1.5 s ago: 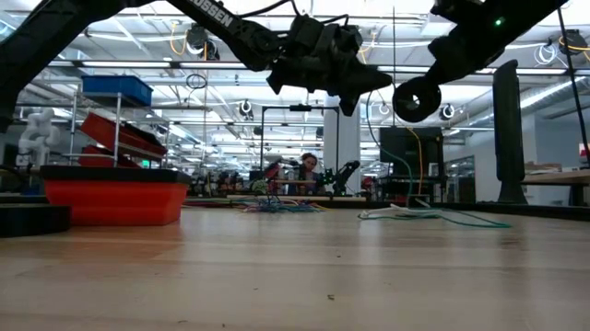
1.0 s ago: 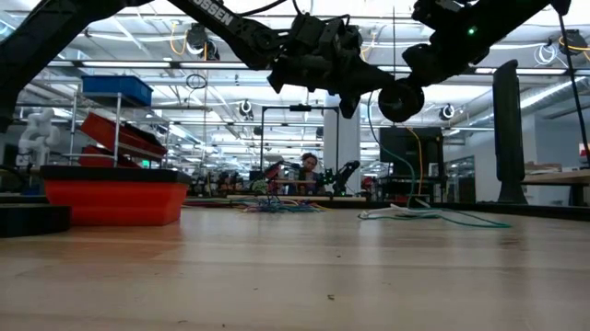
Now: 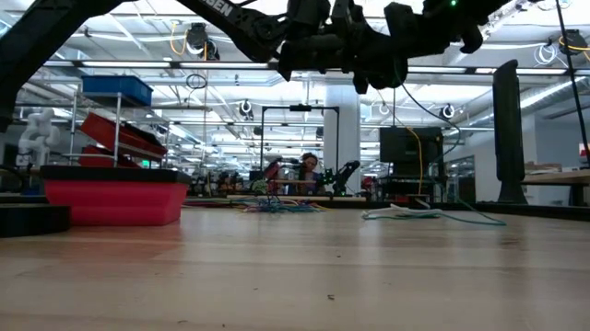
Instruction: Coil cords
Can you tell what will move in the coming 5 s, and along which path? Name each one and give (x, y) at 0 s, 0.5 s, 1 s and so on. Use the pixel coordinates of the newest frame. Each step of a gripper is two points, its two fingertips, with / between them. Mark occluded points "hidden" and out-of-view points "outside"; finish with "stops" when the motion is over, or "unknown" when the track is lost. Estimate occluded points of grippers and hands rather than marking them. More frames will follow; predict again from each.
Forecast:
black spool: (385, 66) (378, 44) (370, 21) (375, 4) (406, 3) (426, 61) (421, 56) (417, 52) (414, 49) stops
green cord: (433, 177) (417, 163) (401, 150) (390, 145) (355, 153) (410, 167) (413, 169) stops
robot's left gripper: (412, 47)/(412, 44) (421, 23)/(421, 20) (420, 5)/(420, 2) (407, 2)/outside (386, 44)/(385, 42) (384, 52)/(383, 50) (375, 95)/(374, 94) (415, 119)/(412, 113) (444, 106)/(442, 95) (436, 117)/(434, 107) (450, 104)/(454, 98)
robot's right gripper: (392, 56)/(392, 56) (397, 25)/(397, 25) outside outside outside (427, 45)/(427, 45) (424, 52)/(424, 52) (419, 42)/(419, 42) (417, 36)/(417, 36) stops

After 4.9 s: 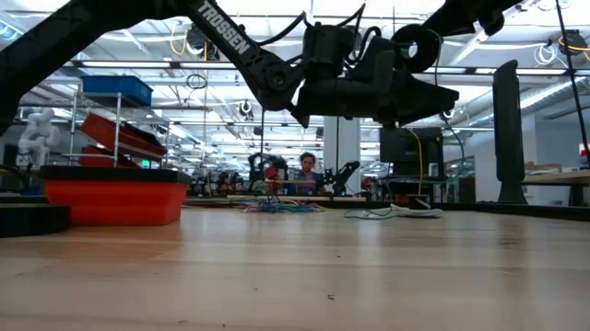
black spool: (416, 49) (412, 39) (409, 28) (407, 20) (407, 18) (410, 25) (414, 39) (427, 86) (428, 112) (419, 114) (412, 102)
green cord: (417, 170) (417, 166) (417, 162) (417, 159) (417, 158) (402, 161) (390, 165) (383, 171) (381, 174) stops
robot's left gripper: (454, 103)/(458, 95) (435, 108)/(435, 106) (428, 105)/(427, 104) (428, 114)/(420, 107) (460, 95)/(463, 90) (446, 99)/(446, 99) (413, 112)/(413, 112) (406, 111)/(406, 111) (407, 109)/(407, 109) (400, 100)/(400, 100) (387, 114)/(387, 114)
robot's right gripper: (416, 36)/(416, 36) (408, 18)/(408, 18) (410, 7)/(410, 7) (410, 7)/(410, 7) (410, 6)/(410, 6) (408, 1)/(408, 1) (417, 26)/(417, 26) (435, 73)/(435, 73) (432, 97)/(432, 97) (429, 106)/(429, 106) (423, 96)/(423, 96)

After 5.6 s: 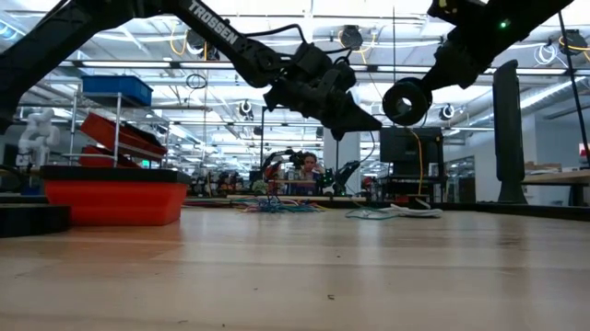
black spool: (407, 101) (415, 116) (412, 117) (394, 107) (390, 90) (388, 82) (394, 58) (402, 39) (408, 36) (414, 33) (422, 49)
green cord: (376, 169) (375, 169) (376, 167) (375, 167) (373, 162) (374, 160) (380, 156) (355, 153) (360, 154) (365, 154) (365, 158)
robot's left gripper: (380, 126)/(380, 126) (381, 123)/(381, 123) (389, 93)/(389, 93) (408, 84)/(408, 83) (417, 84)/(417, 82) (423, 84)/(424, 83) (430, 76)/(431, 75) (434, 70)/(435, 69) (433, 78)/(434, 78) (409, 116)/(410, 115) (405, 128)/(406, 128)
robot's right gripper: (417, 90)/(417, 90) (425, 104)/(425, 104) (424, 108)/(424, 108) (406, 102)/(406, 102) (403, 88)/(403, 88) (400, 79)/(400, 79) (407, 54)/(407, 54) (418, 26)/(418, 26) (422, 23)/(422, 23) (428, 21)/(428, 21) (435, 37)/(435, 37)

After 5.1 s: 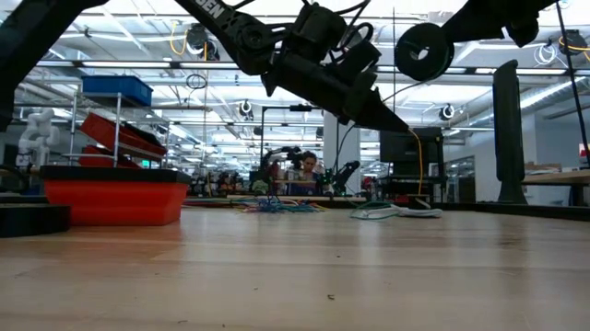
black spool: (424, 52) (423, 52) (420, 57) (420, 57) (420, 56) (411, 38) (407, 16) (401, 0) hidden (395, 0) hidden
green cord: (365, 158) (365, 160) (367, 163) (386, 171) (387, 172) (387, 165) (388, 159) (384, 149) (381, 146) stops
robot's left gripper: (405, 129)/(406, 129) (398, 149)/(399, 150) (391, 153)/(391, 153) (355, 169)/(351, 164) (307, 199)/(298, 191) (256, 120)/(245, 110) (193, 64)/(175, 50) (206, 56)/(191, 47) (242, 29)/(239, 32) (244, 16)/(247, 23) (248, 22)/(252, 28)
robot's right gripper: (435, 39)/(435, 39) (434, 39)/(434, 39) (431, 45)/(431, 45) (431, 44)/(431, 44) (431, 43)/(431, 43) (423, 25)/(423, 25) (419, 1)/(419, 1) outside outside outside outside

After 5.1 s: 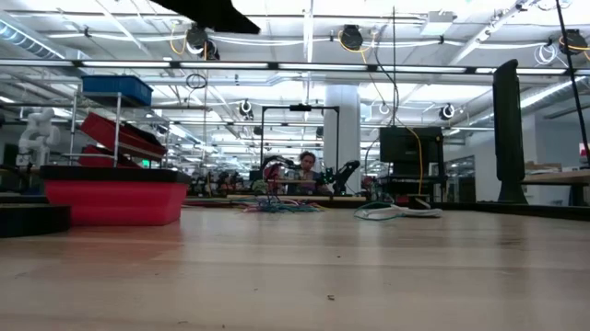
black spool: hidden hidden hidden hidden hidden hidden hidden hidden hidden (380, 14) (384, 45)
green cord: (379, 143) (378, 143) (377, 143) (376, 142) (375, 142) (373, 141) (371, 140) (370, 140) (366, 142) (358, 149) (340, 146)
robot's left gripper: (255, 30)/(259, 33) (336, 70)/(339, 67) (365, 86)/(369, 76) (395, 81)/(401, 69) (390, 92)/(398, 82) (395, 113)/(400, 99) (374, 98)/(381, 91) (377, 89)/(380, 86) (378, 85)/(378, 85) (357, 102)/(357, 102) (345, 76)/(345, 76)
robot's right gripper: outside outside outside outside outside outside outside outside outside outside (396, 32)/(396, 32)

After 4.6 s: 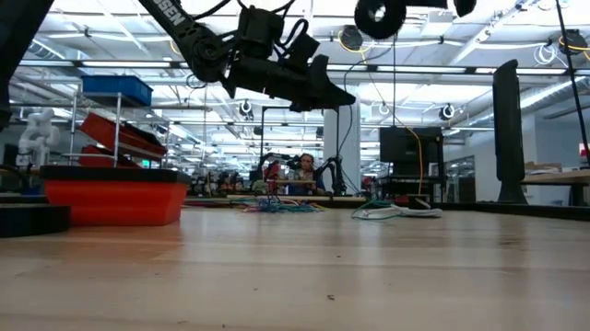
black spool: (380, 14) (385, 53) (381, 74) (364, 75) (351, 64) (342, 48) (337, 34) (340, 23) (351, 14) (362, 8) (366, 2)
green cord: (356, 150) (336, 145) (337, 148) (342, 150) (344, 149) (342, 146) (339, 144) (336, 143) (333, 140) (346, 140) (381, 144)
robot's left gripper: (354, 101)/(355, 101) (343, 74)/(343, 74) (350, 71)/(350, 71) (361, 48)/(361, 48) (362, 52)/(363, 51) (363, 48)/(364, 47) (364, 55)/(365, 55) (356, 65)/(357, 64) (352, 52)/(353, 52) (355, 50)/(359, 51) (374, 90)/(378, 89)
robot's right gripper: outside (394, 38)/(394, 38) (391, 68)/(391, 68) (371, 67)/(371, 67) (363, 51)/(363, 51) (354, 32)/(354, 32) (354, 31)/(354, 31) (357, 16)/(357, 16) (369, 2)/(369, 2) outside outside

